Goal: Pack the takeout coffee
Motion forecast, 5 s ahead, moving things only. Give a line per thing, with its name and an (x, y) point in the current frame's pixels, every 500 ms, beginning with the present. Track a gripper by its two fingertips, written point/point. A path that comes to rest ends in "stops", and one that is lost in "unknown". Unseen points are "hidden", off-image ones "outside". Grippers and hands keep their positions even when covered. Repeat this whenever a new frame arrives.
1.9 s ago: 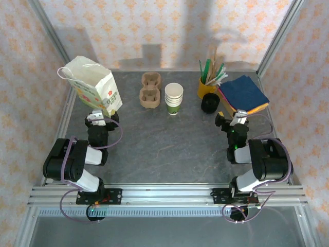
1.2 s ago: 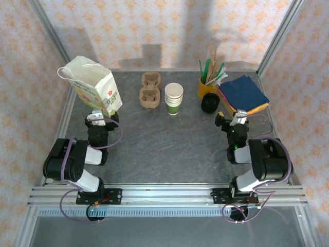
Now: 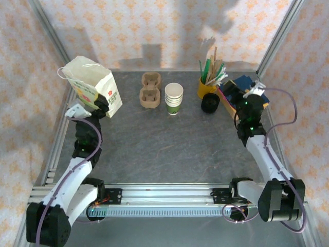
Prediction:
green paper cup: (174, 95) (174, 95) (174, 95) (174, 95) (174, 95) (173, 95) (172, 88) (174, 79) (185, 110) (181, 126) (178, 125)
robot's left gripper: (80, 104)/(97, 94) (90, 102)/(106, 94) (106, 98)/(121, 94) stops
robot's right gripper: (230, 82)/(245, 91) (183, 76)/(198, 81) (178, 88)/(188, 90) (179, 89)/(185, 90) (180, 89)/(184, 91) (181, 91)/(182, 91) (181, 85)/(182, 85) (185, 75)/(185, 75) (195, 103)/(195, 103) (190, 120)/(190, 120) (187, 120)/(188, 120)

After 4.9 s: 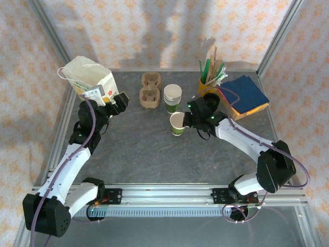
black plastic lid: (211, 100) (211, 100) (211, 100) (211, 100) (211, 100) (211, 100) (211, 100) (211, 100) (211, 100) (211, 98) (212, 94)
robot's right gripper: (188, 119)/(188, 119) (186, 122)/(187, 122) (183, 120)/(189, 120) (215, 97)/(224, 102) (217, 98)/(224, 103) (216, 99)/(221, 102) (216, 99)/(220, 101) (216, 99)/(220, 102) (216, 100)/(219, 102) (217, 100)/(218, 101) (220, 94)/(221, 95)

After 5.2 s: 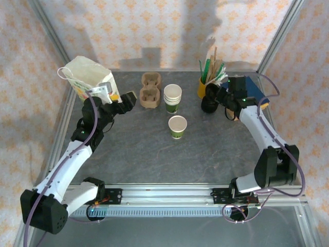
black plastic lid: (213, 92) (199, 94) (187, 99) (184, 100) (179, 99) (163, 97) (148, 101) (146, 109) (147, 112) stops
robot's left gripper: (118, 95)/(133, 93) (164, 96)/(176, 97) (174, 100)/(183, 98) (180, 101)/(184, 100) (179, 101)/(181, 100) (161, 95)/(163, 94) (142, 103)/(144, 101) (142, 111)/(143, 109) (144, 116)/(145, 113) stops
robot's right gripper: (219, 96)/(220, 96) (205, 96)/(206, 96) (192, 103)/(192, 103) (190, 102)/(190, 103) (188, 99)/(193, 100) (192, 92)/(203, 89) (176, 103)/(185, 92) (168, 113)/(174, 102) (158, 122)/(161, 111) (156, 120)/(158, 112) (156, 118)/(158, 113)

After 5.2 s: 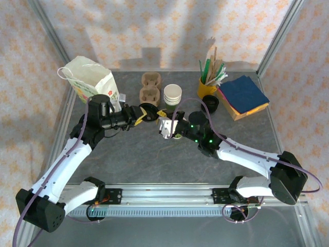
black plastic lid: (149, 112) (149, 114) (162, 108) (175, 102) (185, 100) (184, 110) (183, 120) (182, 124) (181, 124) stops
robot's left gripper: (145, 115)/(146, 113) (145, 117)/(148, 111) (130, 106)/(137, 99) (120, 106)/(127, 102) (131, 109)/(138, 106) stops
robot's right gripper: (156, 118)/(158, 113) (158, 117)/(158, 117) (161, 115)/(161, 115) (177, 102)/(177, 102) (190, 109)/(190, 109) (188, 124)/(188, 124) (188, 126)/(188, 126) (187, 127)/(187, 128) (186, 128)/(187, 129) stops

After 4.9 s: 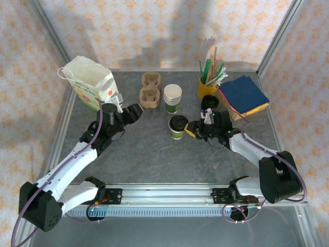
robot's left gripper: (133, 110)/(140, 106) (133, 110)/(140, 106) (142, 114)/(151, 110) (150, 112)/(161, 107) (154, 113)/(163, 108) (154, 113)/(163, 108) (154, 113)/(163, 108) (160, 117)/(169, 113) (165, 121)/(173, 118) (165, 124)/(173, 121) (165, 124)/(173, 121)
robot's right gripper: (185, 128)/(187, 130) (184, 127)/(187, 130) (190, 119)/(195, 123) (190, 112)/(195, 115) (186, 113)/(191, 115) (181, 114)/(186, 117) (180, 115)/(185, 117) (185, 111)/(192, 115) (185, 118)/(191, 121) (184, 119)/(190, 122) (183, 120)/(189, 123)

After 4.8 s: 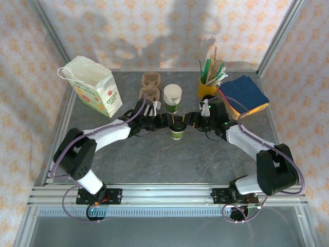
robot's left gripper: (165, 124)/(173, 121) (164, 124)/(173, 121) (163, 126)/(172, 123) (164, 125)/(172, 122) (163, 123)/(172, 120) (165, 121)/(173, 119) (165, 122)/(172, 120) (163, 123)/(171, 120) (141, 113)/(149, 109) (132, 114)/(140, 110) (133, 116)/(141, 112)
robot's right gripper: (183, 120)/(189, 123) (184, 121)/(190, 124) (184, 122)/(189, 125) (183, 122)/(189, 125) (183, 120)/(189, 123) (183, 121)/(189, 124) (182, 121)/(188, 124) (182, 116)/(188, 120) (177, 111)/(188, 113) (173, 120)/(188, 121) (171, 120)/(186, 120)

